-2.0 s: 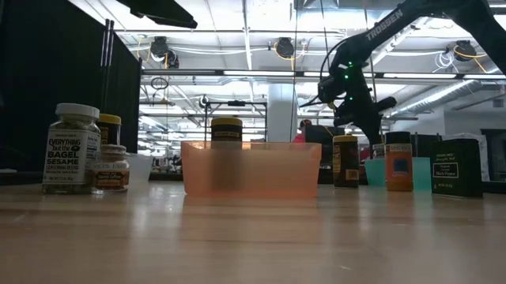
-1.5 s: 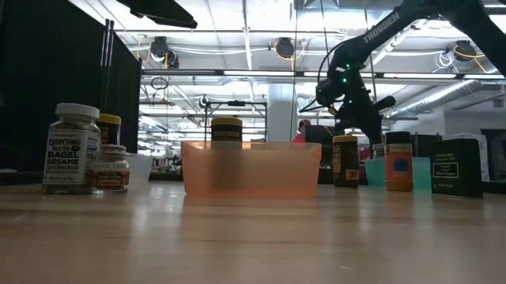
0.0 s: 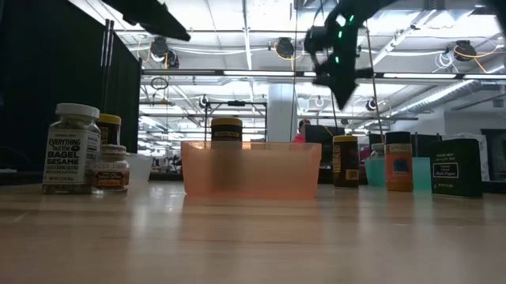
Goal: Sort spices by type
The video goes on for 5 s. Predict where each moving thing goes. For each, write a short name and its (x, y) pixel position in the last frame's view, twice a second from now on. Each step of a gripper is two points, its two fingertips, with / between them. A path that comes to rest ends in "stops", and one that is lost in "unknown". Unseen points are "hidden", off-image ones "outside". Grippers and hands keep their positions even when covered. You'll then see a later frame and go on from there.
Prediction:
robot's left gripper: (189, 39)/(183, 32) (181, 34)/(173, 13) (190, 38)/(190, 7) (115, 63)/(128, 23) (38, 69)/(47, 31) (37, 85)/(62, 68) (90, 86)/(110, 72) (143, 64)/(132, 60) (163, 58)/(145, 56) (143, 76)/(137, 71) (135, 79)/(134, 67)
robot's right gripper: (340, 109)/(340, 109) (302, 48)/(302, 48) (313, 23)/(313, 23) (325, 21)/(325, 21) (316, 17)/(316, 17) (311, 19)/(311, 19) (327, 30)/(327, 30) (326, 34)/(326, 34) (322, 34)/(322, 34) (333, 50)/(333, 50) (327, 44)/(327, 44)

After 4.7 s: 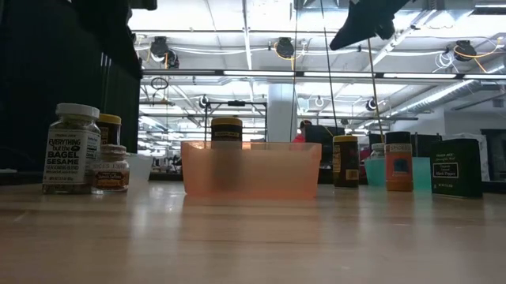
dark green black pepper tin: (456, 168) (456, 168) (456, 168) (456, 168) (456, 168) (456, 168) (456, 168) (444, 155) (344, 103) (244, 50) (241, 45)
robot's left gripper: (139, 78)/(136, 69) (143, 76)/(142, 65) (200, 27)/(191, 27) (183, 40)/(172, 41) (174, 22)/(164, 18) (174, 22)/(165, 19) (173, 29)/(163, 26) (177, 19)/(167, 10) (216, 12)/outside (230, 44)/(226, 35) (236, 56)/(232, 53)
robot's right gripper: (331, 48)/(331, 48) (324, 40)/(324, 40) (309, 34)/(309, 34) (442, 63)/(442, 63) (442, 73)/(449, 74) (454, 124)/(474, 123) (444, 155)/(466, 155) (442, 135)/(450, 137) (310, 35)/(312, 42) (257, 40)/(257, 42) (251, 32)/(250, 34)

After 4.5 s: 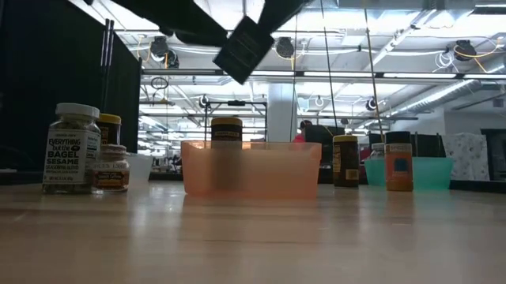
dark green black pepper tin: (244, 50) (241, 45) (238, 40) hidden hidden hidden hidden hidden (217, 0) (222, 2) (229, 4)
robot's left gripper: (230, 44)/(226, 35) (236, 56)/(232, 53) (236, 51)/(234, 50) (242, 26)/(238, 23) outside outside outside outside outside outside outside
robot's right gripper: (257, 40)/(257, 42) (251, 32)/(250, 34) (253, 23)/(254, 27) outside outside outside outside outside outside outside outside

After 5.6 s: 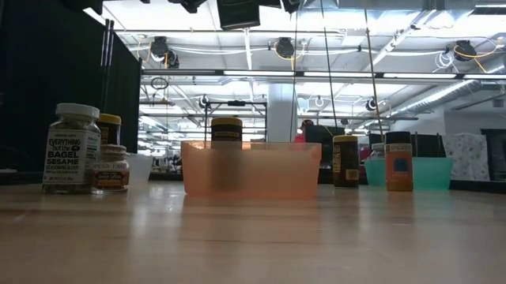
dark green black pepper tin: (238, 7) (238, 12) (194, 35) (157, 72) (131, 104) (116, 123) (109, 136) hidden hidden hidden hidden
robot's left gripper: outside outside (195, 15)/(202, 13) (148, 58)/(158, 58) (130, 94)/(141, 94) (113, 118)/(125, 118) (110, 128)/(121, 128) (104, 135)/(115, 135) (101, 136)/(116, 136) (118, 118)/(131, 118) (170, 87)/(176, 82)
robot's right gripper: outside outside (256, 11)/(267, 15) (268, 42)/(278, 43) (268, 42)/(277, 43) (268, 42)/(277, 43) (268, 42)/(277, 43) (268, 42)/(277, 43) (268, 42)/(277, 43) (268, 43)/(277, 43) (271, 48)/(280, 49)

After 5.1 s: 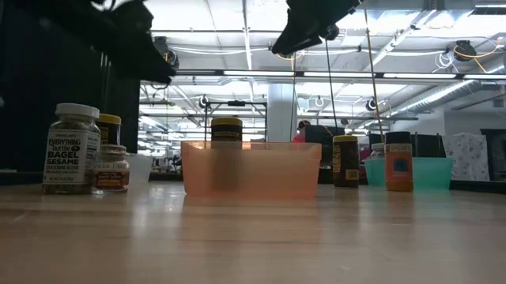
small glass saffron jar: (111, 169) (111, 169) (111, 169) (111, 169) (111, 169) (111, 169) (111, 169) (108, 169) (136, 98) (210, 69) hidden
robot's left gripper: (169, 81)/(173, 73) (144, 71)/(139, 60) (136, 71)/(129, 63) (141, 63)/(140, 63) (136, 64)/(137, 67) (136, 64)/(137, 67) (139, 62)/(140, 64) (139, 62)/(140, 64) (138, 62)/(139, 64) (135, 52)/(140, 56) (129, 58)/(134, 62)
robot's right gripper: (273, 52)/(282, 53) (273, 52)/(281, 57) (259, 18)/(265, 29) (200, 23)/(211, 33) (119, 52)/(139, 62) (101, 115)/(131, 119) (91, 158)/(120, 158) (94, 160)/(110, 158) (109, 90)/(122, 96) (204, 60)/(208, 63) (220, 113)/(224, 114)

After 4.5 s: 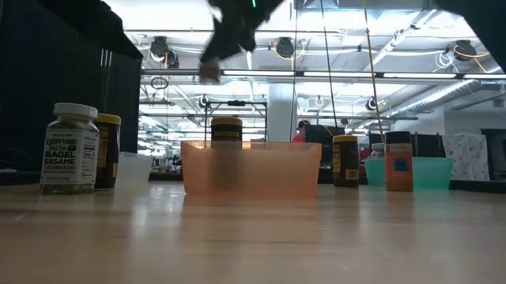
small glass saffron jar: (210, 69) hidden (243, 131) hidden hidden hidden hidden hidden hidden hidden hidden
robot's left gripper: (135, 52)/(140, 56) (129, 58)/(134, 62) (123, 64)/(128, 67) (123, 63)/(129, 67) (124, 61)/(129, 65) (124, 61)/(129, 65) (124, 61)/(129, 65) (124, 61)/(129, 65) (127, 60)/(132, 64) (153, 39)/(157, 38) (161, 26)/(164, 23)
robot's right gripper: (204, 60)/(208, 63) (220, 113)/(224, 114) (237, 123)/(239, 125) (244, 139)/(248, 140) (255, 152)/(258, 152) (255, 152)/(259, 152) (256, 153)/(260, 154) (256, 151)/(261, 152) (255, 92)/(259, 97) (281, 62)/(285, 79) (310, 45)/(316, 70)

